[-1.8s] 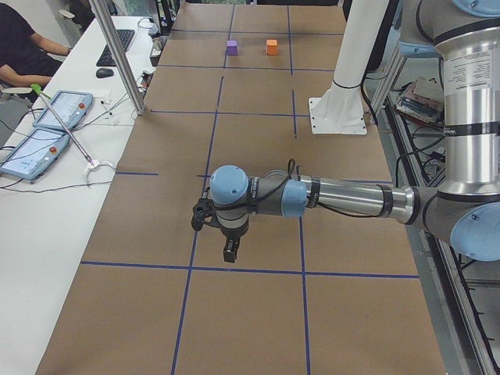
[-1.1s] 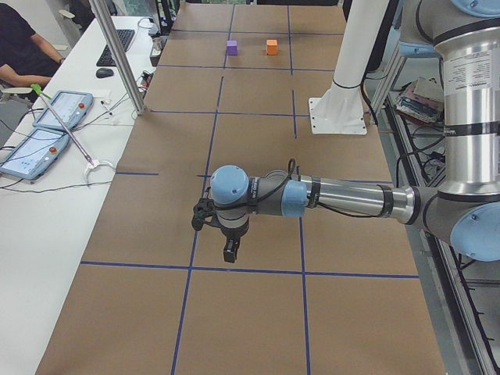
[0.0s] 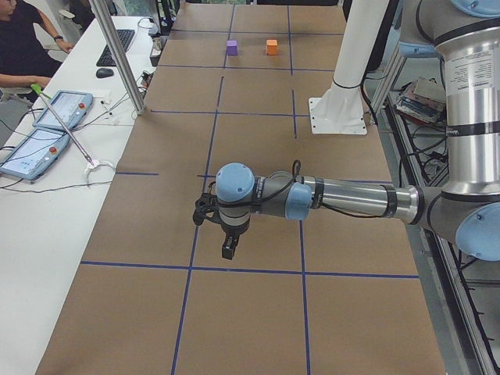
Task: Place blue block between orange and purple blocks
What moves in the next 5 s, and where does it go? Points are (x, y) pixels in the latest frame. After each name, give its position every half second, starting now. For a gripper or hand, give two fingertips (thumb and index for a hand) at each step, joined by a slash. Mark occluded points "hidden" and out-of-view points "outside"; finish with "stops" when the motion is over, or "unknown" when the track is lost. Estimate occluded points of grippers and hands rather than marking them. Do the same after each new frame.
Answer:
light blue block: hidden hidden (246, 203) (246, 203) (246, 203) (245, 200) (245, 182) (247, 146) (250, 110) stops
human hand on the right: (68, 52)/(72, 49) outside outside outside outside outside outside outside (60, 62)/(63, 62) stops
robot's left gripper: (230, 254)/(239, 228) (231, 254)/(241, 229) (232, 226)/(238, 203) (240, 209)/(245, 190) (241, 211)/(246, 192) (240, 211)/(244, 194) (236, 179)/(238, 169) (241, 118)/(243, 110) (246, 109)/(248, 102) (246, 113)/(247, 107) (245, 112)/(247, 103)

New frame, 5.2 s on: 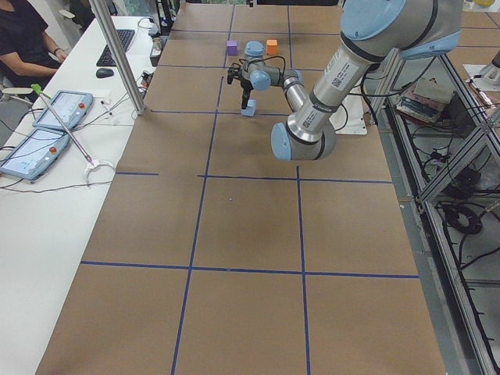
light blue block: (248, 108) (248, 108) (248, 108) hidden hidden hidden hidden hidden hidden hidden (248, 42)
robot's left gripper: (244, 109)/(246, 97) (243, 104)/(245, 89) (242, 119)/(247, 103) (231, 150)/(240, 132) (230, 162)/(241, 144) stops
robot's right gripper: (252, 9)/(250, 4) (248, 22)/(248, 17) (242, 44)/(245, 40) (245, 83)/(250, 76) (243, 106)/(250, 97) (246, 109)/(252, 99) (249, 112)/(254, 101) (250, 114)/(255, 103) (249, 109)/(252, 102) (252, 75)/(254, 69) (252, 52)/(253, 46)

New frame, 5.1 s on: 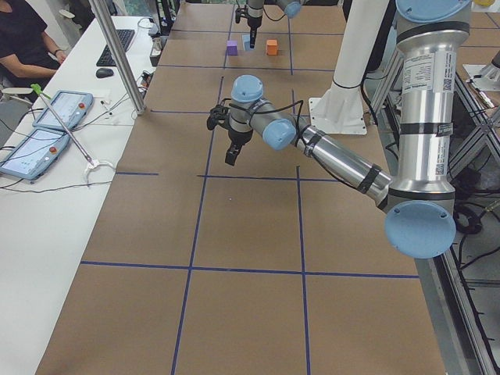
robot's left gripper: (231, 164)/(241, 146) (231, 164)/(241, 145) (231, 163)/(241, 144) (231, 163)/(241, 144) (231, 163)/(241, 144) (231, 162)/(242, 144) (231, 162)/(242, 143) (231, 162)/(242, 143) (231, 162)/(242, 143) (231, 165)/(241, 146) (231, 186)/(242, 167)
robot's right gripper: (253, 49)/(253, 44) (255, 44)/(255, 39) (256, 47)/(257, 42) (254, 50)/(255, 46) (252, 52)/(253, 47) (251, 53)/(252, 48) (251, 53)/(253, 49) (251, 54)/(253, 49) (251, 54)/(254, 45) (252, 43)/(255, 35) (249, 27)/(252, 20)

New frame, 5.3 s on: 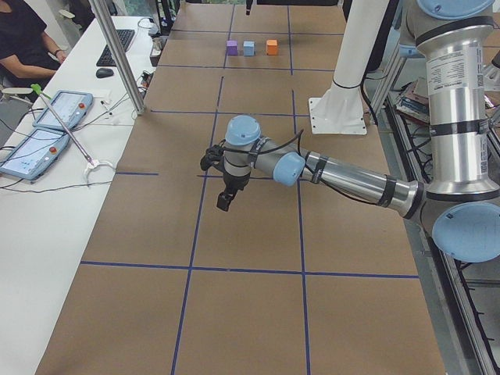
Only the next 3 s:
robot's left gripper: (225, 211)/(239, 192) (228, 231)/(240, 208) (236, 251)/(244, 225) (237, 268)/(243, 240) (235, 278)/(242, 250) (237, 281)/(244, 253) (240, 284)/(246, 256)
robot's right gripper: (248, 16)/(250, 9) (251, 7)/(252, 0) (254, 5)/outside stops

